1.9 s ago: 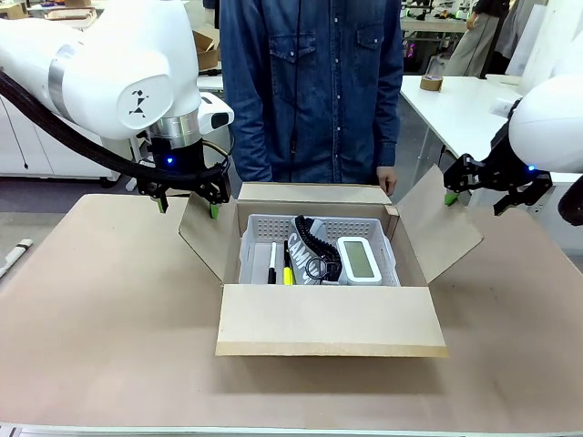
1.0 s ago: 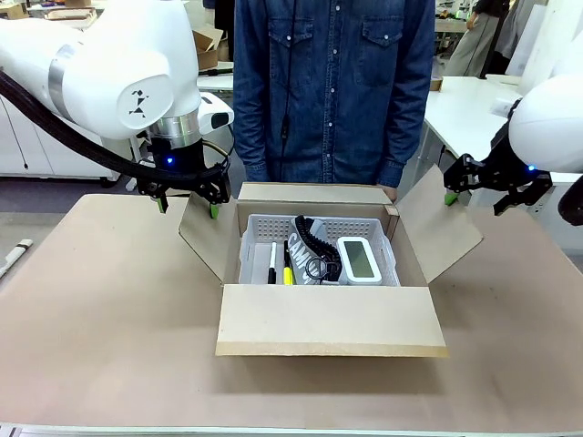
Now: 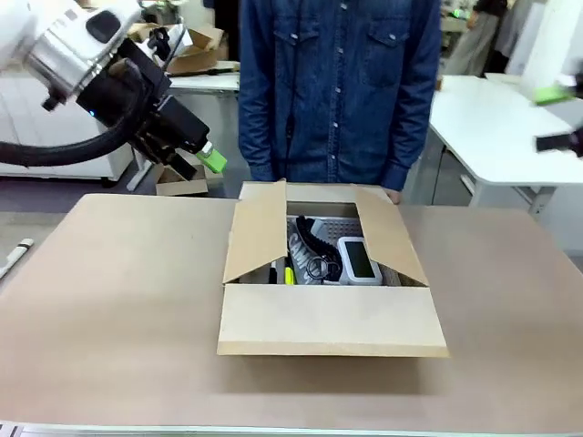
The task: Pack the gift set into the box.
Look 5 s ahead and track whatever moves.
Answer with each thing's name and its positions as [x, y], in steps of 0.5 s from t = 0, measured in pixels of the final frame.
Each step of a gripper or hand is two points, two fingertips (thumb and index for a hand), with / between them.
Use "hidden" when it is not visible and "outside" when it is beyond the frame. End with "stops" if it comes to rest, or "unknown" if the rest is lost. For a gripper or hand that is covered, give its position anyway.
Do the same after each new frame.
hand on the left: outside outside [249, 170]/[246, 191] [254, 190]/[256, 219] [238, 212]/[252, 237] [244, 241]/[250, 266] [261, 254]/[244, 285] [265, 225]/[235, 243] [275, 205]/[239, 213] [287, 200]/[252, 211] [288, 200]/[252, 224]
hand on the right: [386, 198]/[394, 204] [384, 199]/[392, 205] [400, 189]/[408, 201] [379, 207]/[386, 216] [371, 192]/[385, 223] [341, 199]/[367, 222] [332, 208]/[363, 227] [360, 235]/[381, 248] [376, 255]/[391, 267] [369, 241]/[384, 257] [360, 211]/[376, 224]
robot's left gripper: [215, 167]/[191, 175] [229, 171]/[202, 177] stops
robot's right gripper: [533, 147]/[535, 100] [525, 150]/[519, 106] [531, 150]/[525, 106] stops

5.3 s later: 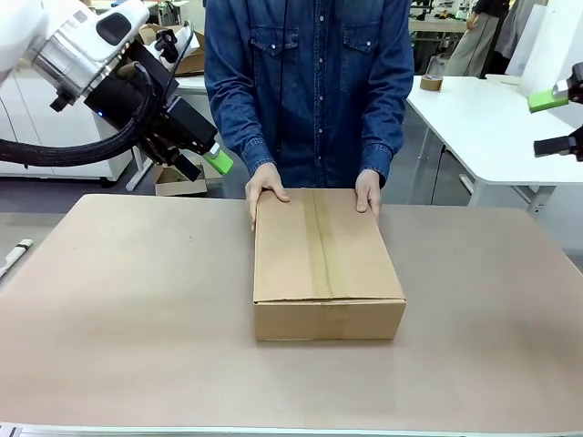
robot's left gripper: [226, 168]/[198, 174] [226, 168]/[198, 174] [226, 168]/[198, 174] [255, 155]/[221, 153] [330, 155]/[302, 130] [229, 212]/[240, 184] [234, 226]/[248, 188] [279, 273]/[293, 238] [287, 259]/[295, 226] [295, 266]/[297, 233] [289, 262]/[290, 229]
robot's right gripper: [532, 150]/[526, 106] [532, 150]/[526, 106] [532, 150]/[526, 106] [504, 125]/[492, 99] [399, 119]/[406, 128] [417, 158]/[450, 179] [381, 196]/[411, 226] [340, 226]/[359, 253] [345, 224]/[358, 251] [346, 223]/[353, 249] [341, 230]/[353, 255]

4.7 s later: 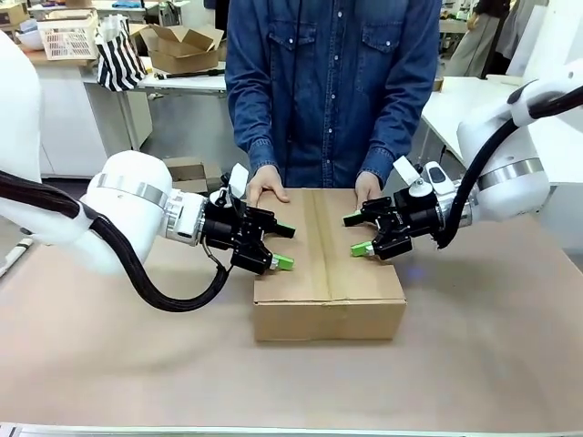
roll of brown packing tape: [431, 83] [431, 83] [431, 83] [431, 83] [432, 82] [436, 79] [424, 73] [364, 84] [351, 100] [346, 114] [334, 130]
hand on the left: [289, 200]/[253, 228] [288, 200]/[253, 228] [280, 188]/[252, 204] [319, 191]/[301, 202] [354, 190]/[345, 198] [382, 160]/[375, 167] [422, 81]/[419, 90] [356, 95]/[357, 102] [336, 76]/[335, 86] [346, 116]/[347, 133] [356, 259]/[352, 275]
hand on the right: [362, 210]/[378, 221] [363, 210]/[378, 221] [361, 194]/[373, 201] [396, 138]/[408, 140] [425, 91]/[438, 90] [430, 77]/[444, 84] [427, 59]/[431, 80] [370, 57]/[374, 79] [354, 72]/[360, 93] [346, 86]/[353, 108] [336, 112]/[343, 136]

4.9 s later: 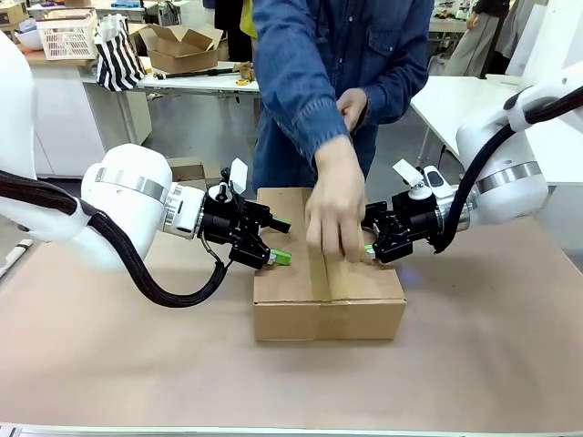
roll of brown packing tape: [335, 126] [330, 147] [328, 152] [326, 153] [325, 153] [323, 156] [321, 174] [320, 185] [335, 175] [353, 178] [366, 192]
hand on the left: [359, 244]/[355, 261] [345, 317]/[338, 331] [332, 323]/[320, 351] [373, 301]/[342, 324] [374, 304]/[337, 332] [367, 274]/[336, 310] [345, 175]/[334, 217] [326, 164]/[320, 195] [317, 181]/[310, 199] [316, 185]/[309, 197] [322, 178]/[315, 188]
hand on the right: [336, 106]/[344, 129] [333, 135]/[338, 164] [332, 141]/[334, 169] [327, 146]/[332, 172] [325, 146]/[330, 171] [322, 150]/[327, 170] [320, 162]/[326, 182] [321, 176]/[327, 190] [333, 166]/[341, 180] [347, 171]/[359, 183] [352, 189]/[365, 198]

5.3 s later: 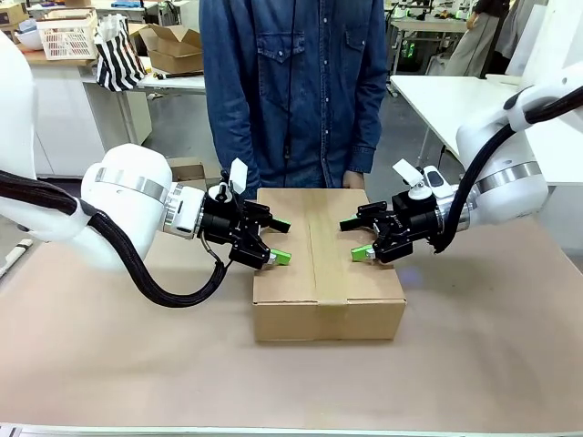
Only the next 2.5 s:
hand on the right: [346, 190]/[355, 200] [358, 195]/[367, 203] [373, 200]/[384, 207] stops
robot's left gripper: [290, 260]/[290, 227] [290, 260]/[290, 227] [290, 261]/[291, 229] [302, 221]/[309, 214] [216, 176]/[228, 195] [224, 170]/[236, 189]
robot's right gripper: [341, 228]/[353, 253] [341, 228]/[353, 253] [341, 228]/[353, 252] [345, 197]/[357, 190] [432, 229]/[439, 199] [424, 229]/[430, 199]

